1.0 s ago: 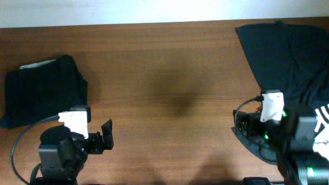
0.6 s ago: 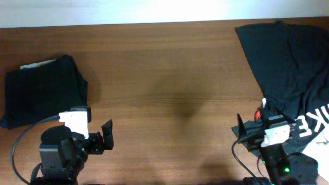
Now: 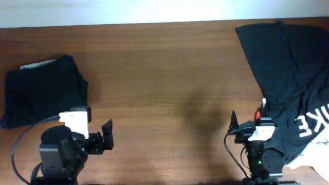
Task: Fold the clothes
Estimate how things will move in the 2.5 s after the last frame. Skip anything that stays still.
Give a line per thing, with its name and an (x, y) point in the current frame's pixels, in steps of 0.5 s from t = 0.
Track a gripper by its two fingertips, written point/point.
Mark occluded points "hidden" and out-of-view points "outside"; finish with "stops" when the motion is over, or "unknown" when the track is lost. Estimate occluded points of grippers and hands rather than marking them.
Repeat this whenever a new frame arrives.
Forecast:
robot's left gripper: (80, 122)/(111, 122) (80, 122)/(111, 122) (82, 126)/(111, 125) (92, 117)/(119, 119) stops

